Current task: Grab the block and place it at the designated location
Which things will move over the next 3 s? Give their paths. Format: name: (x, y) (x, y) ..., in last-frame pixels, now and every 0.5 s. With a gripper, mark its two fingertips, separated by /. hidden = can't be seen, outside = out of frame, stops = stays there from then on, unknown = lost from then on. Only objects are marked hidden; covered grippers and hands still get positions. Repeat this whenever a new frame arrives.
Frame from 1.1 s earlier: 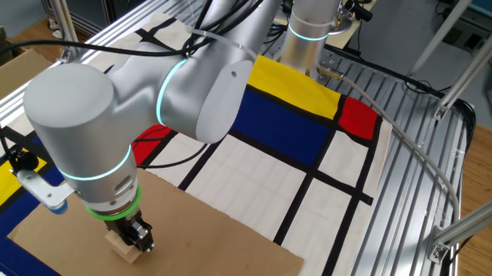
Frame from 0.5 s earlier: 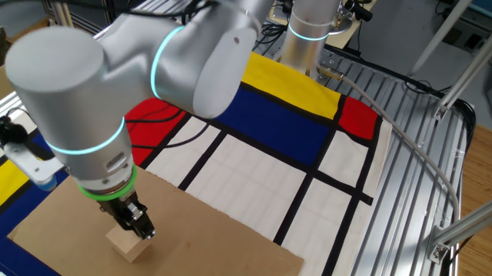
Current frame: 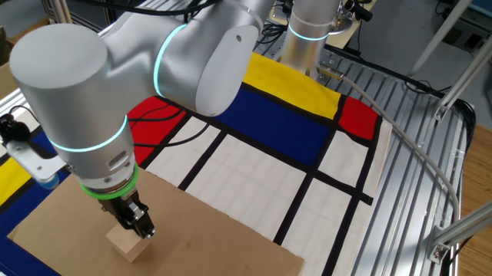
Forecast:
gripper: (142, 235)/(116, 213) (143, 234)/(116, 212) (143, 234)/(116, 212) (142, 229)/(116, 208) (141, 199)/(127, 189) (131, 197)/(131, 197) (130, 198)/(130, 198)

